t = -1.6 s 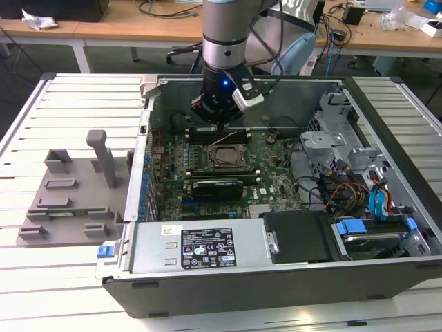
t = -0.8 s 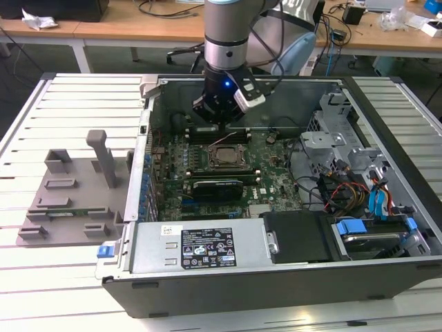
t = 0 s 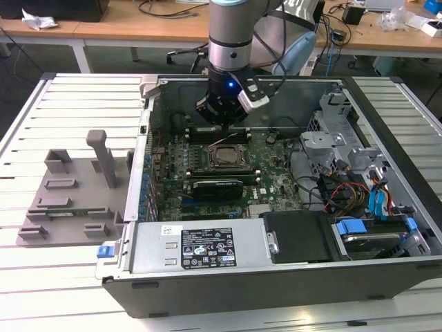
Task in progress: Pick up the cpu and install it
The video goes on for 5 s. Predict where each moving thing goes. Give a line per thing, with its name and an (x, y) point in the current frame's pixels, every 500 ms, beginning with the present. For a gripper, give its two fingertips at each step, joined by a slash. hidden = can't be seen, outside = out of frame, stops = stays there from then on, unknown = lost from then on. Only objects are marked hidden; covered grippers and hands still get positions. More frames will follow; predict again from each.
gripper: (223, 137)/(223, 137) (225, 138)/(224, 138) (226, 141)/(226, 141) (226, 141)/(226, 141) (226, 140)/(226, 140) (226, 138)/(226, 138) (227, 139)/(226, 139) (229, 139)/(229, 139) (231, 140)/(231, 140) stops

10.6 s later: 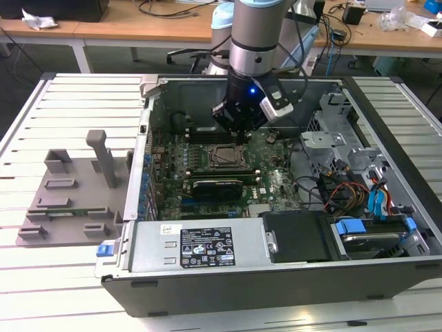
gripper: (238, 143)/(238, 143) (239, 140)/(239, 140) (239, 137)/(239, 137) (239, 136)/(239, 136) (240, 135)/(239, 135) (240, 133)/(240, 133) (240, 132)/(240, 132) (240, 131)/(240, 132) (240, 132)/(240, 132) (241, 134)/(240, 134) (241, 137)/(241, 137)

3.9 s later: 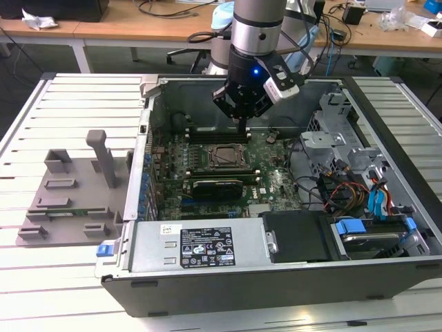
gripper: (240, 132)/(240, 132) (240, 134)/(240, 134) (241, 137)/(241, 137) (241, 139)/(241, 139) (242, 142)/(242, 142) (242, 143)/(242, 143) (243, 146)/(242, 146) (243, 149)/(243, 149) (244, 153)/(244, 153) (245, 157)/(245, 157) (243, 156)/(243, 156)

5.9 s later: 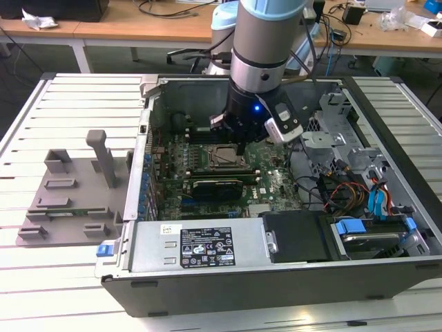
gripper: (239, 153)/(239, 153) (239, 157)/(238, 157) (238, 159)/(238, 159) (238, 160)/(238, 160) (238, 161)/(238, 161) (238, 162)/(237, 162) (238, 163)/(237, 163) (238, 163)/(237, 163) (237, 164)/(237, 164) (236, 165)/(236, 165) (231, 166)/(231, 166)

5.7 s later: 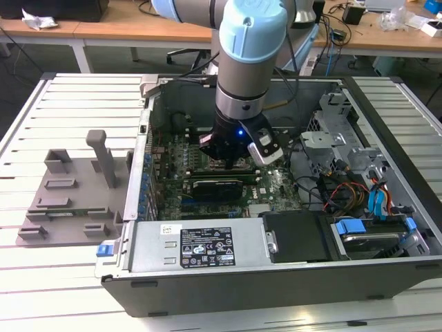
gripper: (227, 167)/(227, 167) (224, 168)/(224, 168) (221, 168)/(220, 168) (216, 169)/(216, 169) (211, 169)/(211, 169) (208, 169)/(208, 169) (208, 166)/(208, 166) (208, 160)/(208, 160) (209, 151)/(209, 151) (209, 148)/(209, 148) (219, 148)/(219, 148)

